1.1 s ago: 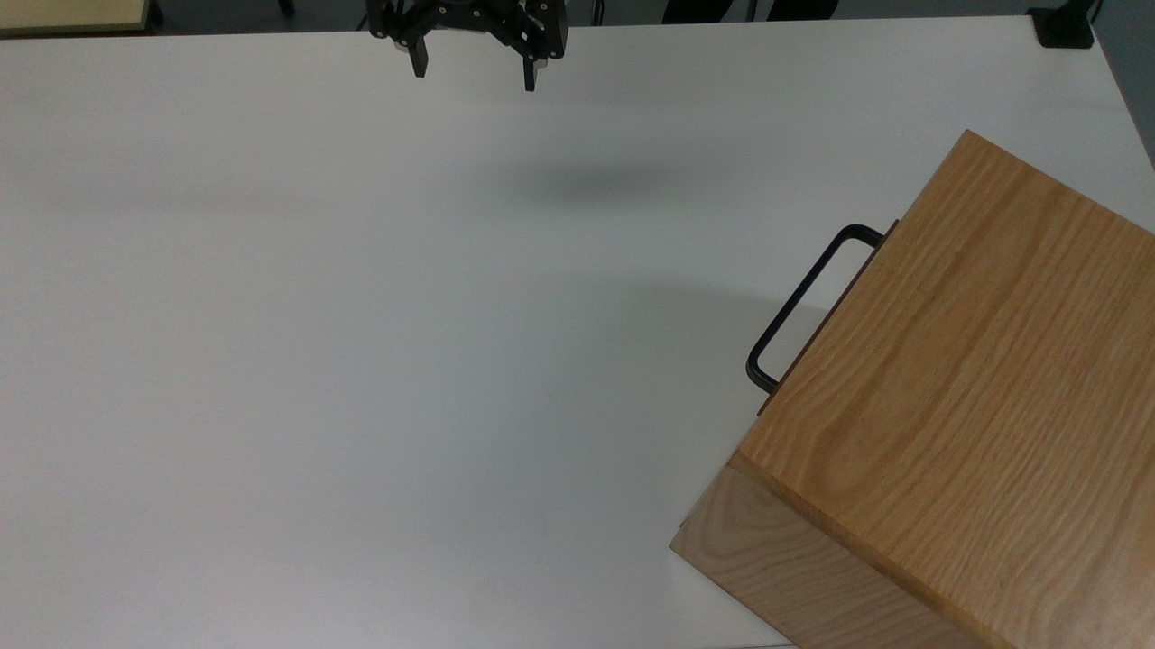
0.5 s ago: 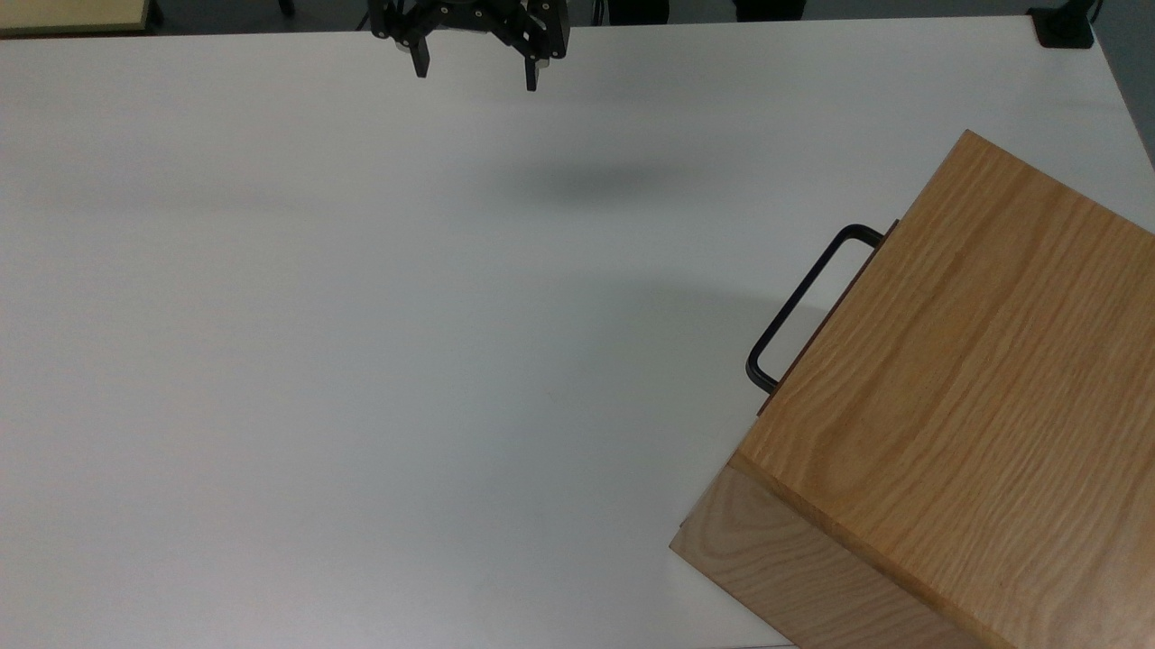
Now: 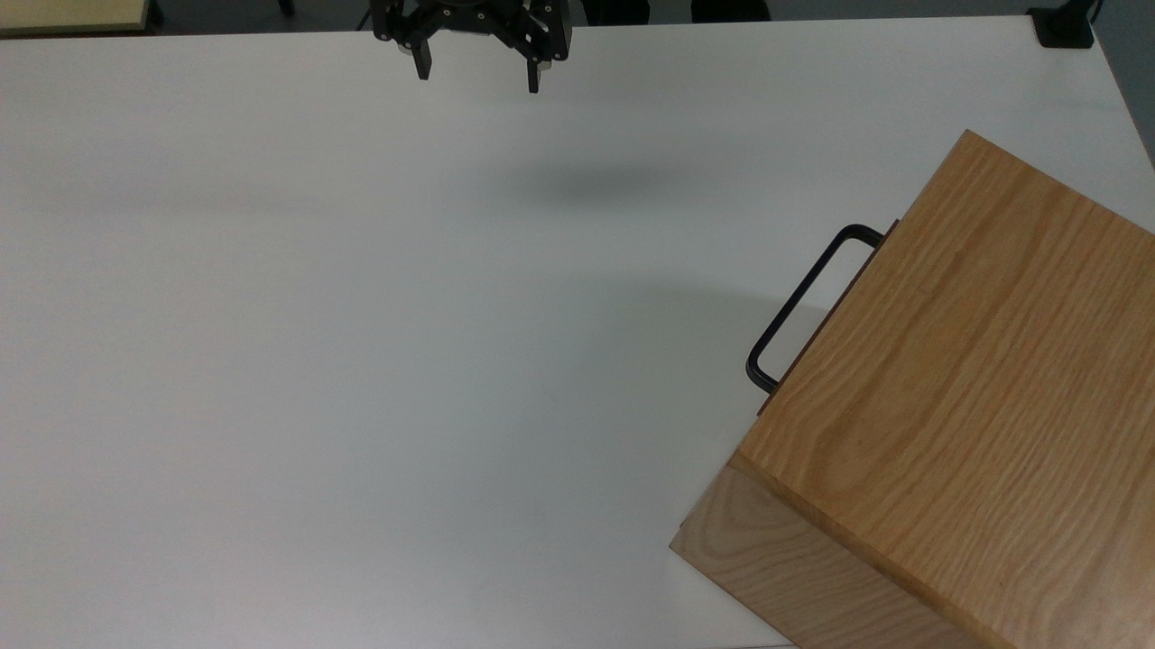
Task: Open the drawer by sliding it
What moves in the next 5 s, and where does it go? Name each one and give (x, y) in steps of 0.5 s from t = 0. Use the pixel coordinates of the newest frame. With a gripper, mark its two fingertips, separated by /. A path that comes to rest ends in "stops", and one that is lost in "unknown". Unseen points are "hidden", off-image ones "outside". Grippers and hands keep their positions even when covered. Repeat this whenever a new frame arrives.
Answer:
gripper: (431, 74)/(531, 86) (432, 74)/(531, 87) (432, 72)/(529, 91) (495, 135)/(582, 169) (595, 179)/(676, 203) (660, 237)/(742, 258) (715, 276)/(802, 291) (742, 285)/(818, 295) (788, 323)/(806, 324) (795, 319)/(816, 321) (804, 311)/(827, 313)

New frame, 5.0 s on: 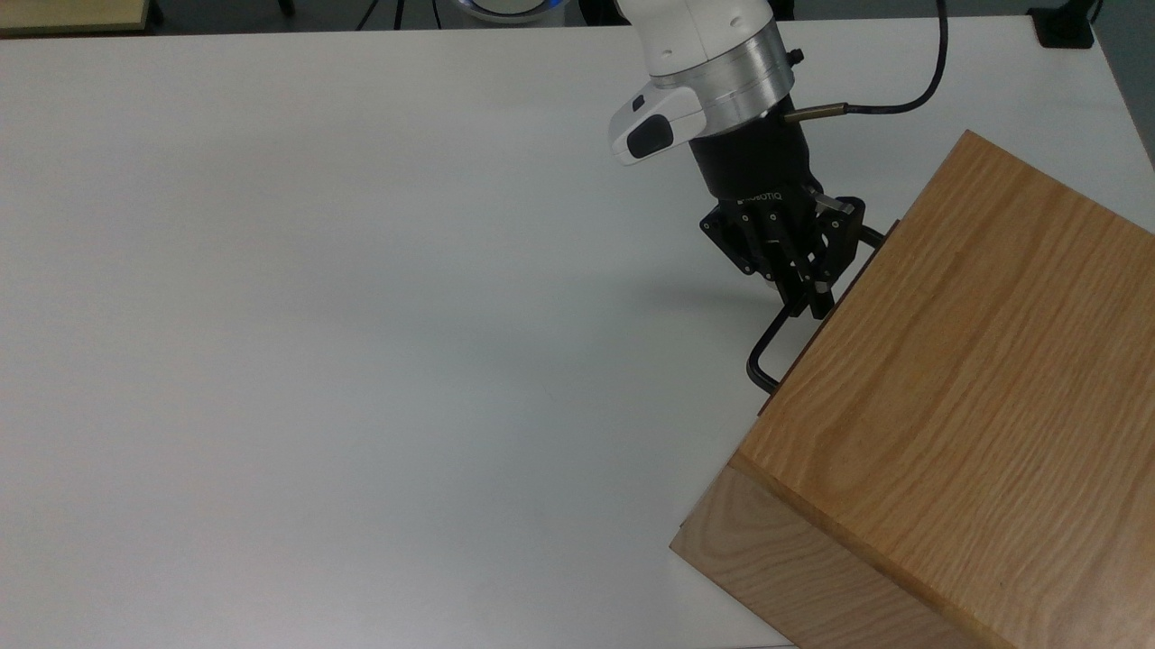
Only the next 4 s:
wooden drawer with black handle: (931, 382) (924, 377) (886, 353) (822, 312) (778, 284) (765, 276) stops
gripper: (804, 311)/(827, 313) (802, 309)/(818, 311) (765, 282)/(778, 284) (695, 233)/(707, 236) (645, 205)/(657, 208) (616, 169)/(657, 181) (536, 98)/(602, 119) (433, 30)/(521, 54) outside/(457, 18)

